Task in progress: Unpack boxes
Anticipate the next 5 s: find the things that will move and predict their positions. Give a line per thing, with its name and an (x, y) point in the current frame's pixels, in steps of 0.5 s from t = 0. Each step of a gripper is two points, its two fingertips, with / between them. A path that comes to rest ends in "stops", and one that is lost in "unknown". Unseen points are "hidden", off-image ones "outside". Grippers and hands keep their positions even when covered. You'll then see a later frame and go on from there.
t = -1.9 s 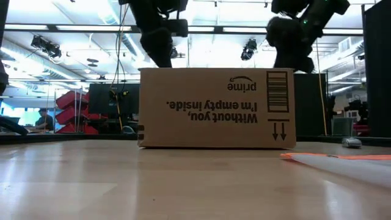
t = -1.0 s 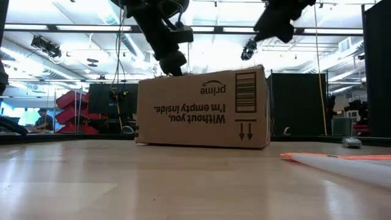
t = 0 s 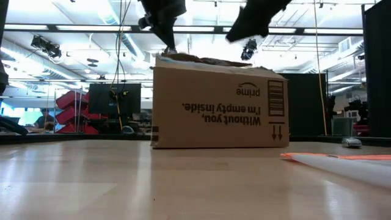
brown cardboard box: (218, 103) (217, 103) (215, 103) (205, 99) (188, 94) (167, 103) (170, 103) (169, 92) (162, 80) (160, 84) (161, 103)
robot's left gripper: (174, 47)/(174, 47) (173, 47)/(173, 47) (167, 51)/(167, 51) (164, 51)/(164, 51) (158, 62)/(158, 62) (150, 72)/(150, 72) (158, 64)/(158, 64) (164, 55)/(164, 55) (188, 10)/(188, 10) (173, 48)/(173, 48) (176, 65)/(176, 65)
robot's right gripper: (227, 36)/(228, 38) (219, 68)/(219, 68) (233, 40)/(233, 40) (263, 74)/(263, 74) (251, 54)/(251, 54) (238, 35)/(238, 35) (239, 62)/(239, 62) (213, 38)/(213, 38) (215, 12)/(215, 12) (222, 42)/(222, 42) (223, 71)/(223, 71)

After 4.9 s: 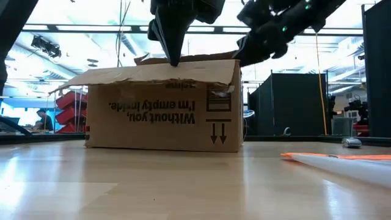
brown cardboard box: (161, 103) (161, 105) (159, 95) (158, 86) (158, 83) (158, 82) (157, 81) (140, 82) (129, 82) (147, 93) (186, 87)
robot's left gripper: (176, 65)/(176, 65) (175, 65)/(175, 65) (179, 56)/(179, 56) (179, 45)/(179, 45) (185, 55)/(185, 55) (169, 88)/(169, 88) (168, 78)/(168, 78) (158, 43)/(158, 43) (90, 59)/(90, 59) (88, 104)/(88, 104) (129, 98)/(129, 98)
robot's right gripper: (223, 68)/(223, 68) (229, 78)/(229, 78) (226, 61)/(226, 61) (222, 70)/(222, 70) (220, 74)/(220, 74) (218, 71)/(218, 71) (214, 65)/(214, 65) (188, 66)/(188, 66) (196, 73)/(196, 73) (211, 92)/(211, 92) (220, 55)/(220, 55)

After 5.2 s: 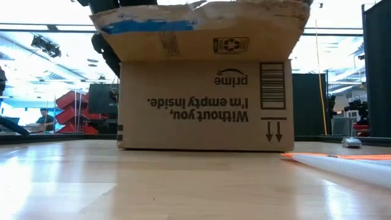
brown cardboard box: (205, 79) (221, 77) (229, 76) (235, 77) (246, 77) (256, 77) (226, 76) (169, 75) (180, 82) (158, 71) (166, 73)
robot's left gripper: (129, 96)/(129, 96) (136, 82)/(136, 82) (159, 38)/(159, 38) outside (143, 58)/(143, 58) (150, 101)/(150, 101) (158, 64)/(158, 64) (179, 63)/(179, 63) (220, 75)/(220, 75) (240, 59)/(240, 59) (257, 54)/(257, 54)
robot's right gripper: (214, 60)/(214, 60) (196, 86)/(196, 86) (174, 71)/(174, 71) (137, 60)/(137, 60) (161, 54)/(161, 54) (259, 50)/(259, 50) (288, 81)/(288, 81) (250, 68)/(250, 68) (257, 81)/(257, 81) (249, 54)/(249, 54) (255, 27)/(255, 27)

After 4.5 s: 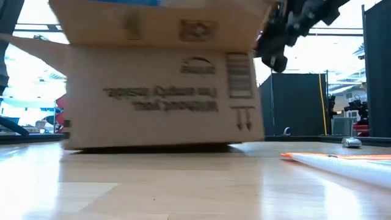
brown cardboard box: (158, 71) (166, 73) (174, 75) (182, 77) (157, 77) (149, 76) stops
white mesh pouch with orange zipper: (357, 167) (357, 167) (357, 167) (357, 167) (357, 167) (357, 167) (357, 167) (357, 167) (357, 167) (347, 168) (336, 172)
robot's left gripper: (240, 59)/(240, 59) (257, 54)/(257, 54) (271, 43)/(271, 43) (245, 44)/(245, 44) (215, 14)/(215, 13) outside outside outside outside outside outside
robot's right gripper: (249, 54)/(249, 54) (255, 27)/(255, 27) (259, 48)/(259, 48) (274, 78)/(274, 78) (265, 89)/(265, 89) (313, 25)/(310, 29) outside outside outside outside outside

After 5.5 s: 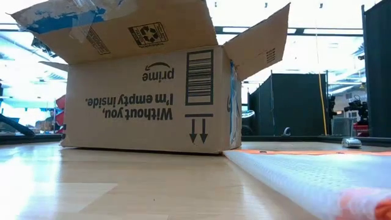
brown cardboard box: (149, 76) (149, 76) (149, 81) (152, 85) (152, 82) stops
white mesh pouch with orange zipper: (327, 177) (328, 175) (331, 171) (333, 149) (330, 132) (319, 116) (336, 120) (343, 116) (337, 110) (333, 112) (327, 131)
robot's left gripper: outside outside (346, 48)/outside (348, 69)/(365, 55) (375, 33)/(377, 31) (382, 21)/(382, 21) outside outside outside (330, 71)/(339, 65) (329, 74)/(337, 69)

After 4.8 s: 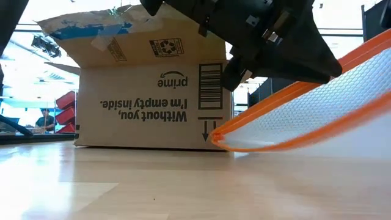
white mesh pouch with orange zipper: (330, 114) (324, 155) (324, 155) (318, 153) (312, 155) (305, 157) (299, 157) (297, 154) (297, 153) (291, 154) (292, 155)
robot's left gripper: (330, 74)/(338, 68) (329, 76)/(336, 71) (306, 108)/(312, 105) (306, 106)/(313, 103) (312, 101)/(320, 97) (315, 105)/(323, 101) (386, 125)/outside (357, 142)/(368, 140) (354, 175)/(364, 175) (381, 173)/outside (342, 141)/(349, 139)
robot's right gripper: outside (371, 67)/(362, 83) outside outside/(390, 167) outside outside/(388, 164) (379, 166)/(378, 166) (371, 152)/(370, 152) (369, 147)/(362, 150) (381, 148)/(380, 149) (384, 150)/(383, 150)

